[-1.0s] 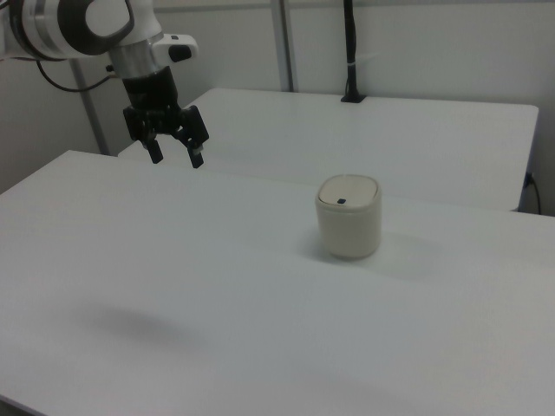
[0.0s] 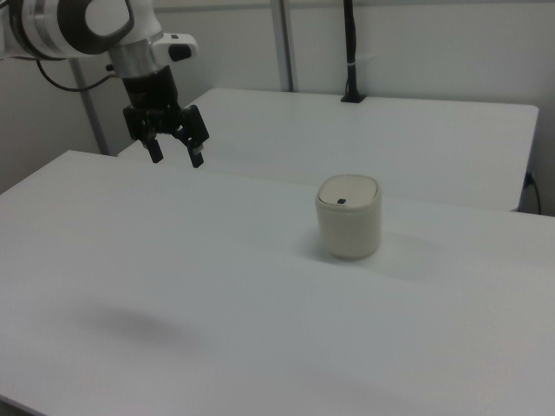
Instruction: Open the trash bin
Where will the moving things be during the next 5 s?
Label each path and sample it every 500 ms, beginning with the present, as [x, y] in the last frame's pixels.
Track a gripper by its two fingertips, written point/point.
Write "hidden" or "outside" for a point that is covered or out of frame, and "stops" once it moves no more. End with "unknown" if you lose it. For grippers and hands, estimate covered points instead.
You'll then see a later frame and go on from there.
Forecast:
cream trash bin lid: [348, 191] [348, 191] [348, 191] [348, 191] [348, 191] [348, 191] [348, 191] [348, 191] [349, 187] [353, 175] [356, 161]
gripper: [199, 165]/[162, 161] [200, 165]/[163, 161] [223, 163]/[183, 161] [273, 168]/[259, 166] [328, 163]/[328, 163] [347, 182]/[347, 181] [349, 187]/[349, 186] [349, 193]/[348, 193] [346, 198]/[345, 198] [342, 164]/[342, 164] [253, 136]/[250, 133]

